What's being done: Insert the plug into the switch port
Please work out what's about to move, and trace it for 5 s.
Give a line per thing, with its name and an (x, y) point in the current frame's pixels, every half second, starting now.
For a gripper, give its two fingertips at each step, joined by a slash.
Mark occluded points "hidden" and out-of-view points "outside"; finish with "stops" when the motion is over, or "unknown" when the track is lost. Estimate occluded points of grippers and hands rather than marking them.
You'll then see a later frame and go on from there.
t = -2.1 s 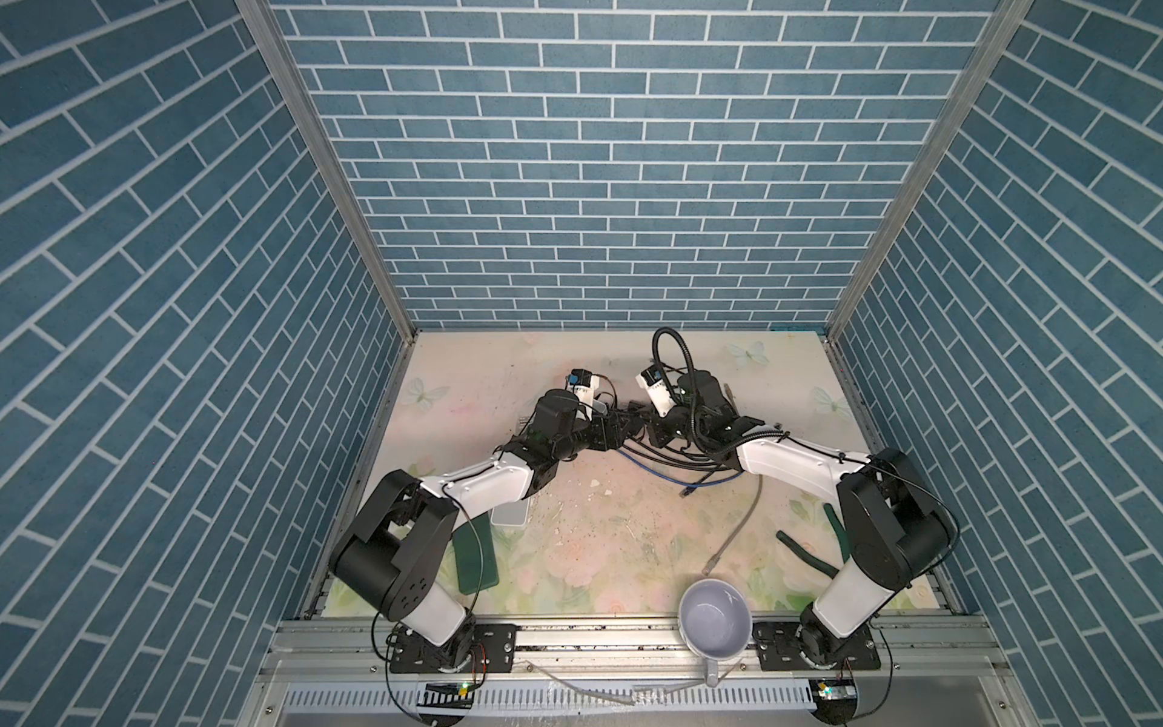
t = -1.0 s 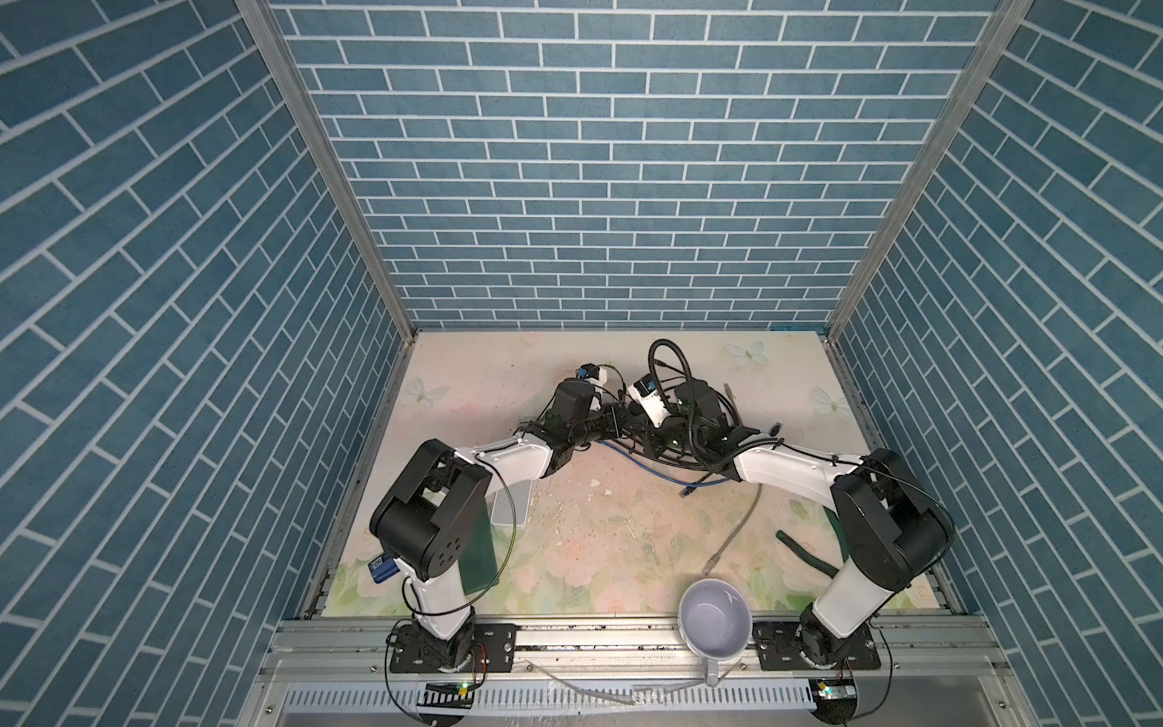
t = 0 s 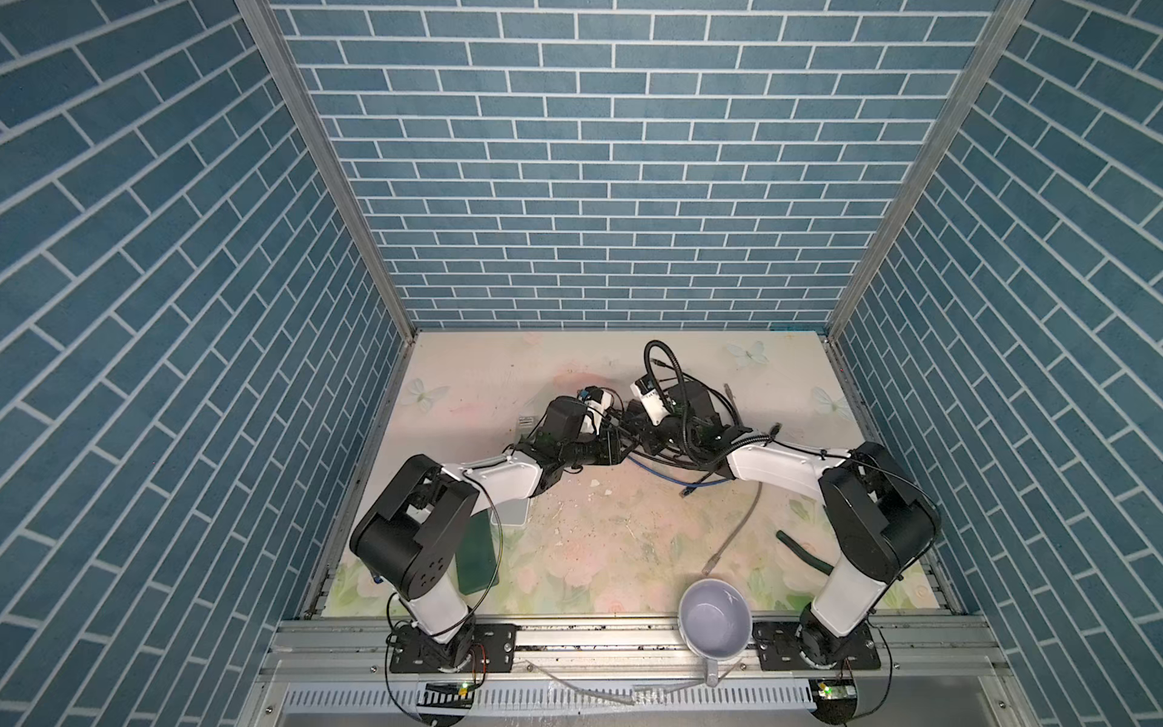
robot's left gripper: (622, 442)/(636, 442) (629, 448)/(637, 448) (635, 444)/(638, 444) (630, 450)/(632, 450) (629, 434)/(632, 434) (630, 430)/(633, 430) (629, 427)/(632, 428) (614, 434)/(634, 437) (560, 440)/(602, 443) (504, 487)/(548, 477) (493, 504)/(536, 497)
robot's right gripper: (633, 420)/(633, 420) (630, 415)/(630, 415) (629, 412)/(629, 412) (657, 400)/(667, 400) (644, 404)/(652, 406) (630, 412)/(636, 414) (624, 417)/(627, 419) (624, 420)/(625, 421) (634, 422)/(635, 422) stops

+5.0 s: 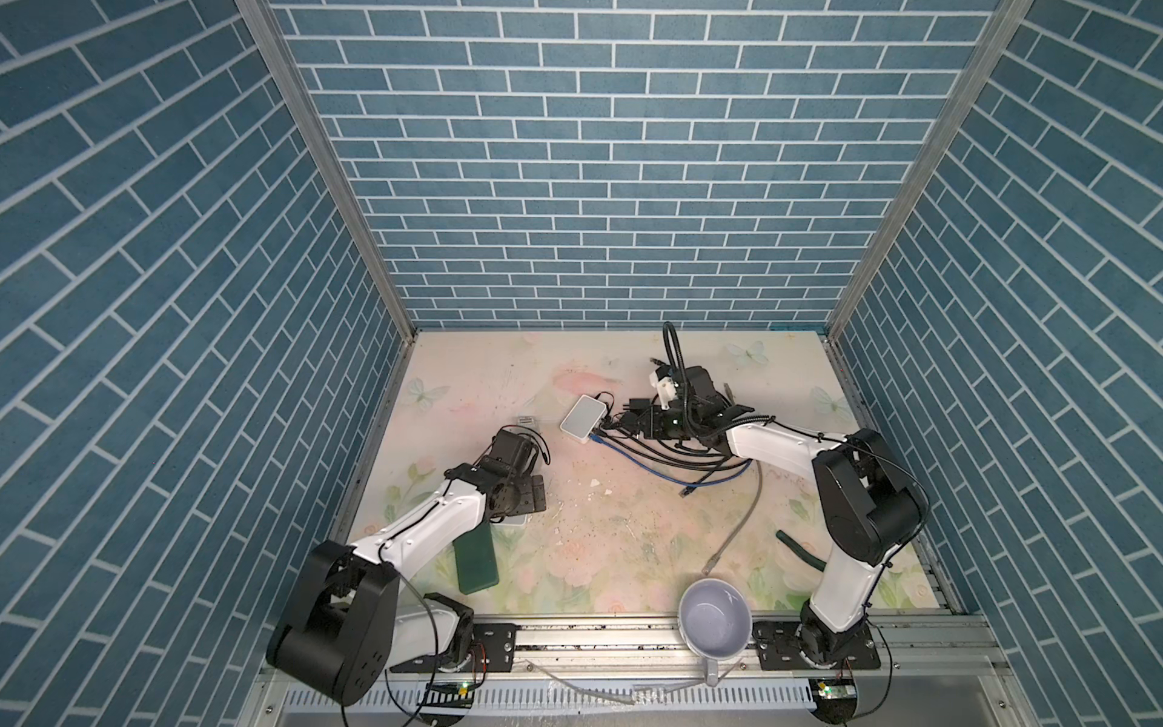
small white network switch: (511, 505) (512, 502) (546, 481) (583, 465) (620, 454) (625, 453) (625, 453) (625, 451) (625, 448) (626, 441) (625, 431)
robot's left gripper: (493, 504)/(536, 497) (499, 503)/(531, 500) (524, 495)/(555, 495) (572, 469)/(598, 483) (607, 451)/(628, 475) (615, 445)/(634, 471) (615, 446)/(635, 471) (615, 443)/(636, 468) (616, 444)/(637, 466) (617, 438)/(639, 461) (616, 424)/(639, 447)

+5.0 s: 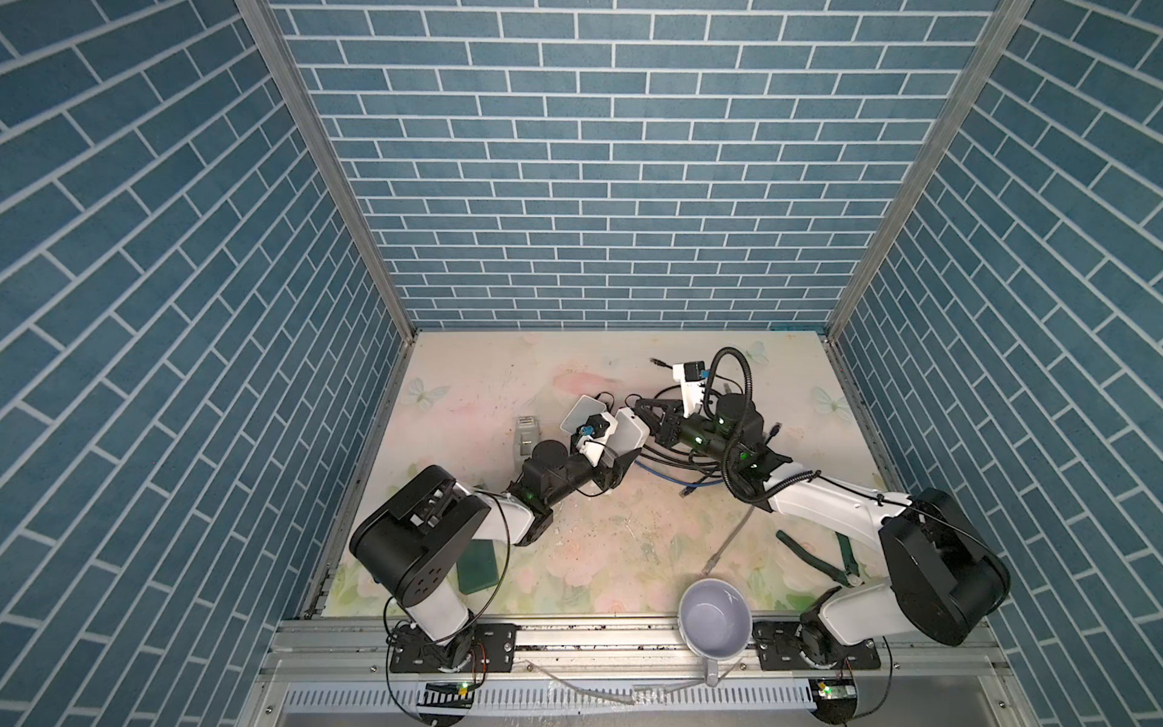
small white network switch: (625, 431) (625, 431) (629, 429) (600, 437) (571, 444) (547, 454) (537, 491) (531, 505) stops
black power adapter with plug cable: (640, 416) (640, 416) (642, 418) (634, 426) (626, 435) stops
robot's left gripper: (616, 424)/(639, 447) (616, 423)/(639, 446) (617, 417)/(640, 443) (601, 420)/(626, 445) (562, 441)/(591, 463) (529, 449)/(561, 460) (519, 490)/(552, 493) (511, 503)/(554, 502) (527, 466)/(570, 473) (554, 457)/(587, 468) (567, 460)/(589, 469)
robot's right gripper: (636, 406)/(637, 406) (635, 404)/(636, 404) (636, 405)/(636, 405) (634, 442)/(634, 442) (636, 469)/(639, 468) (628, 467)/(634, 465) (630, 457)/(638, 454) (631, 455)/(638, 452) stops

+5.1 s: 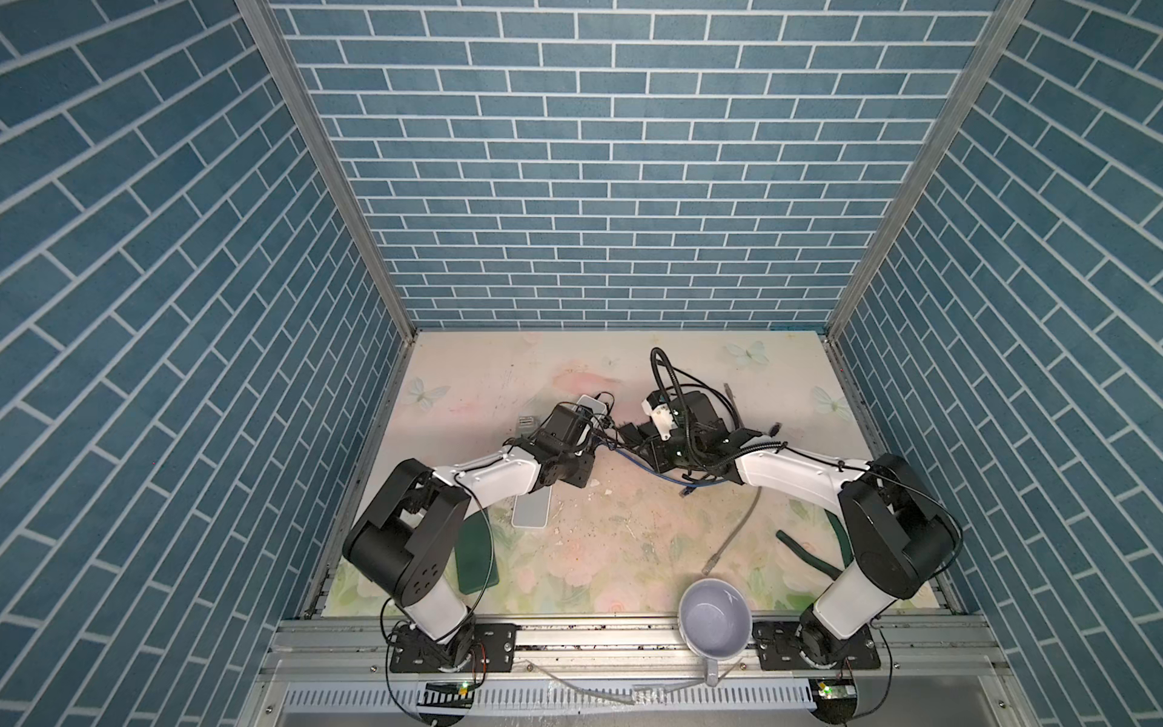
robot's left gripper: (571, 460)/(589, 467) (592, 456)/(594, 457) (612, 427)/(613, 427) (625, 412)/(626, 412) (626, 410)/(627, 410) (627, 408)/(628, 408) (622, 406)/(631, 407) (592, 419)/(629, 438) (600, 428)/(633, 456) (616, 421)/(644, 449) (632, 435)/(642, 446)
robot's right gripper: (639, 451)/(646, 449) (642, 455)/(650, 452) (644, 454)/(651, 450) (631, 434)/(639, 432) (623, 426)/(631, 424) (617, 425)/(623, 423) (618, 424)/(618, 424) (632, 423)/(632, 423) stops

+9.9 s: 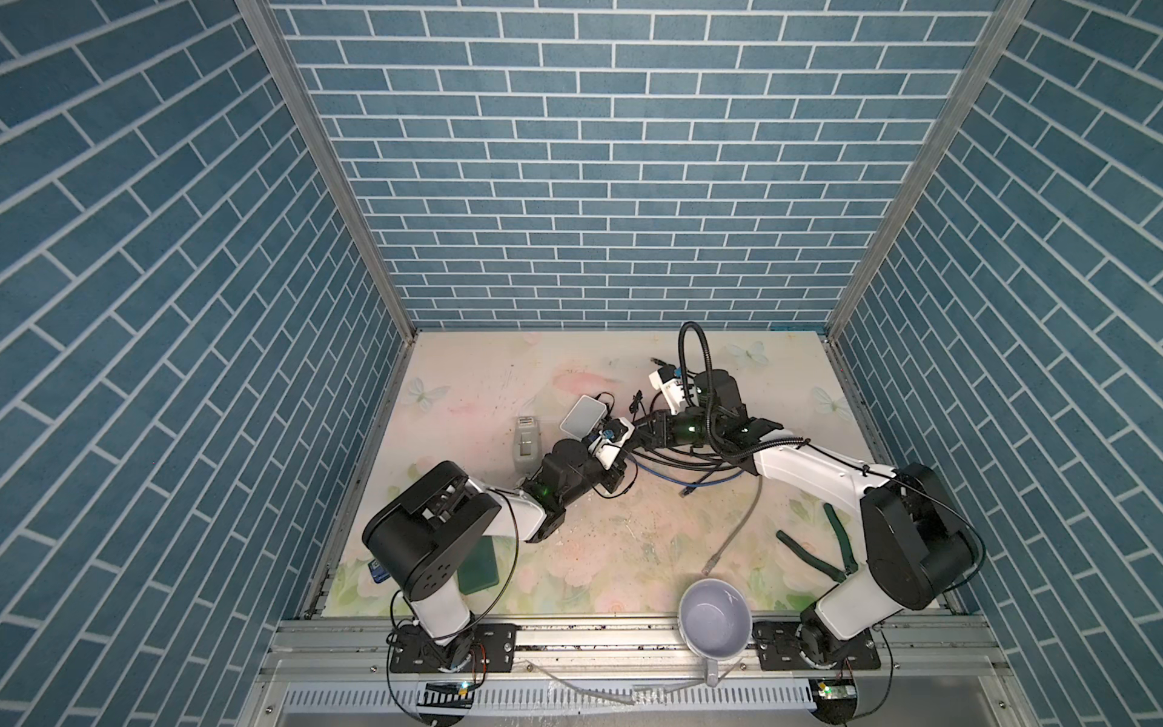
small white network switch: (531, 505) (531, 505) (531, 505) (531, 505) (531, 505) (531, 505) (531, 505) (532, 502) (573, 470) (603, 451) (625, 436)
robot's left gripper: (631, 440)/(635, 444) (632, 441)/(635, 444) (633, 441)/(635, 444) (625, 439)/(638, 453) (589, 436)/(627, 460) (529, 476)/(574, 481) (514, 499)/(556, 497) (521, 501)/(553, 500) (557, 481)/(587, 489) (592, 449)/(617, 466) (615, 426)/(636, 451)

